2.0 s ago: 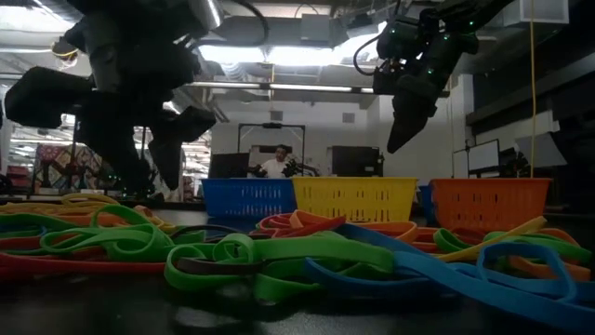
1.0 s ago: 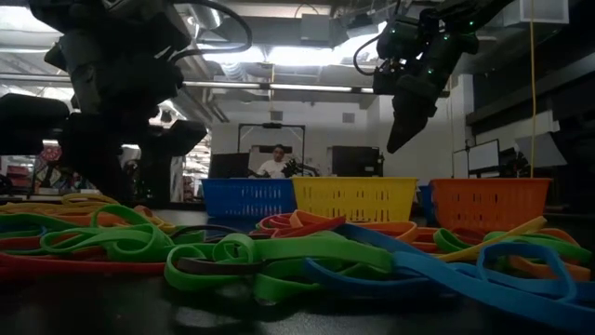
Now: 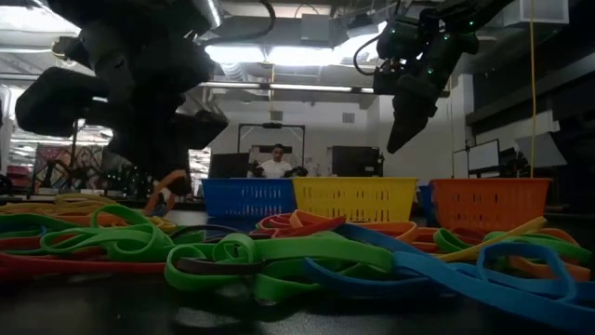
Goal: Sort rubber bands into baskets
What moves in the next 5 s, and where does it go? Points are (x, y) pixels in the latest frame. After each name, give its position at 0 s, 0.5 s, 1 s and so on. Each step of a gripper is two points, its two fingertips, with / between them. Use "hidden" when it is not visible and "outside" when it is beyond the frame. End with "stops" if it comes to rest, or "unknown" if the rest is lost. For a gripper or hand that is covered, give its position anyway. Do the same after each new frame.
orange rubber band: (164, 193) (226, 141) (270, 120) hidden hidden hidden hidden hidden hidden hidden hidden
blue rubber band: (218, 225) (218, 225) (218, 225) (218, 225) (218, 225) (218, 225) (218, 225) (218, 225) (225, 223) (264, 206) (287, 160)
robot's left gripper: (185, 191)/(183, 191) (254, 130)/(254, 130) (290, 116)/(289, 116) (279, 134)/(279, 134) (277, 135)/(280, 133) (231, 166)/(227, 158) (217, 172)/(203, 165) (218, 235)/(210, 234) (223, 228)/(222, 228) (263, 196)/(263, 196) (294, 141)/(294, 141)

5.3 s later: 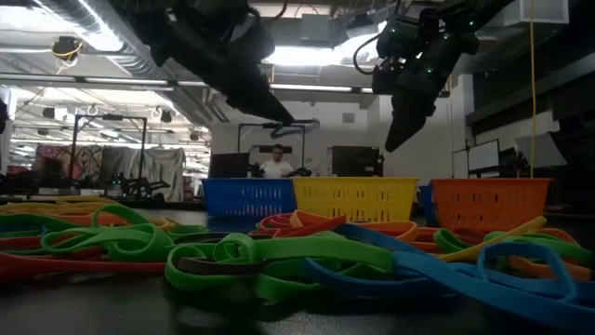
orange rubber band: (554, 238) (554, 238) (554, 238) (554, 238) (554, 238) (554, 238) (554, 238) (533, 204) (497, 146) (395, 123) (287, 122)
robot's left gripper: (292, 121)/(292, 121) (272, 134)/(272, 134) (268, 135)/(271, 134) (265, 140)/(268, 140) (263, 143)/(266, 143) (267, 142)/(269, 142) (272, 140)/(274, 140) (272, 139)/(274, 139) (274, 139)/(275, 139) (279, 136)/(280, 136) (263, 114)/(265, 112)
robot's right gripper: (387, 147)/(388, 150) (391, 119)/(385, 131) (456, 90)/(435, 110) (577, 143)/(537, 161) (585, 231)/(542, 237) (578, 230)/(539, 236) (592, 271)/(583, 271) outside (520, 124)/(520, 124) (414, 101)/(414, 101) (298, 106)/(298, 106)

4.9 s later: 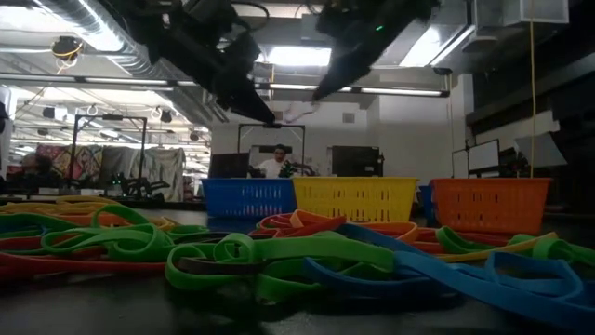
orange rubber band: (299, 112) (257, 150) (251, 166) hidden hidden hidden hidden hidden hidden hidden hidden
yellow rubber band: (141, 219) (141, 219) (141, 219) (141, 219) (141, 219) (141, 219) (147, 214) (163, 201) (181, 189) (199, 176) (231, 169)
yellow rubber band: (79, 205) (79, 205) (79, 205) (79, 205) (79, 205) (79, 205) (79, 205) (87, 205) (107, 206) (126, 206) (165, 211)
orange rubber band: (95, 219) (95, 219) (95, 219) (95, 219) (95, 219) (95, 219) (95, 219) (103, 217) (123, 213) (143, 208) (158, 216)
robot's left gripper: (273, 120)/(275, 119) (204, 104)/(204, 99) (174, 111)/(172, 103) (179, 127)/(174, 119) (150, 193)/(143, 190) (144, 233)/(136, 234) (145, 228)/(145, 228) (211, 172)/(211, 172) (247, 134)/(247, 134) (260, 115)/(260, 115) (262, 115)/(262, 112)
robot's right gripper: (311, 99)/(311, 99) (274, 144)/(274, 144) (274, 153)/(276, 151) (274, 153)/(276, 151) (278, 157)/(280, 155) (280, 158)/(281, 156) (277, 155)/(279, 155) (268, 129)/(269, 145) (254, 124)/(257, 139) (252, 124)/(255, 135) (281, 121)/(281, 121)

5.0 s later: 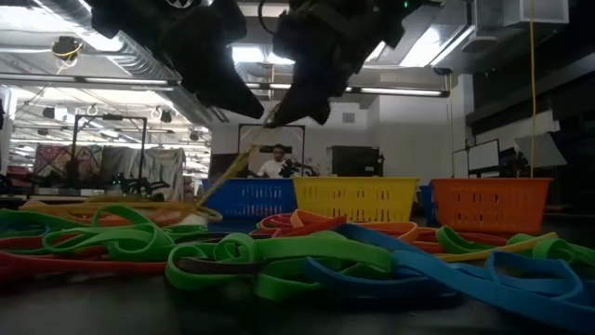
yellow rubber band: (231, 169) (346, 156) (450, 130) (465, 155) hidden hidden hidden hidden hidden hidden hidden
robot's left gripper: (262, 115)/(262, 112) (260, 118)/(261, 112) (257, 122)/(257, 115) (253, 125)/(254, 119) (232, 128)/(230, 114) (207, 190)/(200, 183) (199, 236)/(195, 236) (201, 230)/(200, 230) (205, 227)/(201, 225) (205, 221)/(203, 216) (213, 215)/(212, 210)
robot's right gripper: (281, 121)/(281, 121) (352, 91)/(352, 92) (436, 92)/(436, 92) (471, 122)/(470, 122) (465, 148)/(458, 150) (443, 150)/(432, 153) (440, 150)/(430, 153) (439, 150)/(429, 153) (434, 150)/(424, 153) stops

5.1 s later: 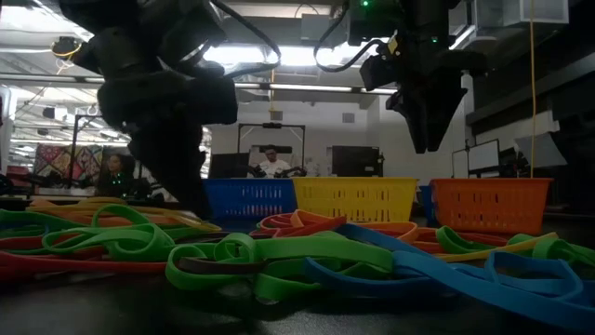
yellow rubber band: (171, 218) (179, 215) (188, 212) (196, 209) (235, 197) (274, 186) (301, 182) (322, 184) (353, 173) (391, 153) (429, 133)
orange rubber band: (162, 220) (170, 217) (179, 215) (187, 213) (243, 191) (278, 170) (285, 166) (285, 169) (288, 180) (292, 196) (296, 212)
robot's left gripper: (206, 219)/(204, 215) (191, 226)/(186, 224) (189, 225)/(188, 224) (234, 200)/(234, 199) (284, 164)/(284, 164) (309, 132)/(310, 132) (313, 127)/(313, 126) (313, 127)/(313, 126) (295, 157)/(299, 147) (288, 166)/(291, 157) (286, 167)/(290, 159)
robot's right gripper: (431, 150)/(421, 153) (431, 150)/(421, 153) (431, 150)/(421, 153) (420, 147)/(410, 152) (341, 112)/(336, 123) (326, 108)/(323, 122) (322, 119)/(319, 135) (327, 142)/(327, 143) (369, 121)/(368, 121) (467, 98)/(467, 99) (455, 85)/(454, 85)

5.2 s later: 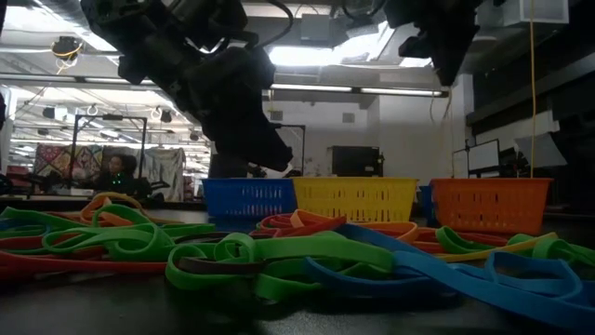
orange rubber band: (297, 219) (297, 219) (297, 219) (299, 216) (308, 205) (316, 194) (306, 167) (284, 127) hidden hidden hidden
robot's left gripper: (286, 168)/(289, 159) (285, 167)/(288, 158) (285, 167)/(288, 158) (286, 169)/(289, 161) (295, 225)/(300, 224) (296, 224)/(297, 224) (282, 153)/(282, 153) (265, 131)/(265, 130) (258, 141)/(261, 139) (258, 141)/(263, 138) (261, 136)/(265, 130)
robot's right gripper: (446, 86)/(446, 86) (448, 83)/(448, 83) (504, 138)/(504, 138) (467, 165)/(462, 168) (462, 166)/(450, 170) (462, 166)/(451, 170) (460, 166)/(449, 170) (398, 133)/(391, 140) (335, 95)/(322, 100) (326, 156)/(303, 154) (333, 231)/(307, 223)

